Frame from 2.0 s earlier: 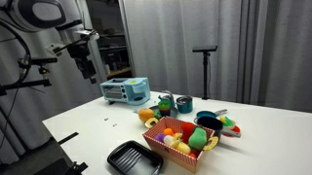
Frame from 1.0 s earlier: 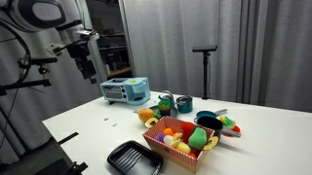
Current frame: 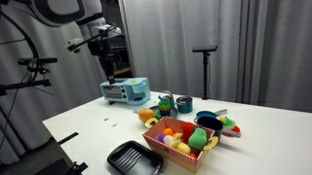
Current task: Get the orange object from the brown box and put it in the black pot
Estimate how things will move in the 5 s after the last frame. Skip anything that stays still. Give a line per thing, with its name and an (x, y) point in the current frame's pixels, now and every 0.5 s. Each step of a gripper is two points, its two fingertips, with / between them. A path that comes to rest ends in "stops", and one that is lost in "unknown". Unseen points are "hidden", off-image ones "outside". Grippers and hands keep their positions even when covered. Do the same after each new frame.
green plush pear: (197, 139) (197, 139) (197, 139) (197, 139) (197, 139) (197, 139) (197, 139) (197, 139) (199, 142) (200, 146) (197, 149)
gripper: (113, 83)/(109, 77) (126, 81)/(123, 73) (125, 82)/(123, 74) (144, 83)/(143, 75) (178, 93)/(175, 85) (185, 115)/(183, 105) (186, 114)/(184, 104) (188, 122)/(186, 112) (201, 141)/(197, 131) (200, 140)/(197, 133) (198, 139)/(196, 138)

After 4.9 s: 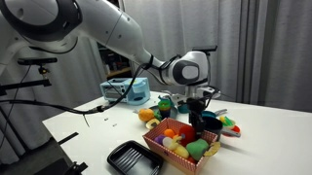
red plush tomato: (187, 134) (186, 133) (186, 133) (186, 133) (187, 134) (189, 133) (194, 124) (204, 113) (211, 107) (208, 118) (210, 125)
gripper: (198, 140)/(196, 137) (195, 133)/(195, 133) (191, 127)/(188, 124) (188, 133)/(182, 124) (189, 140)/(182, 130) (189, 135)/(185, 130) (192, 121)/(191, 119) (206, 99)/(205, 98) (211, 107)/(210, 106) (209, 116)/(208, 114) (208, 125)/(203, 118)

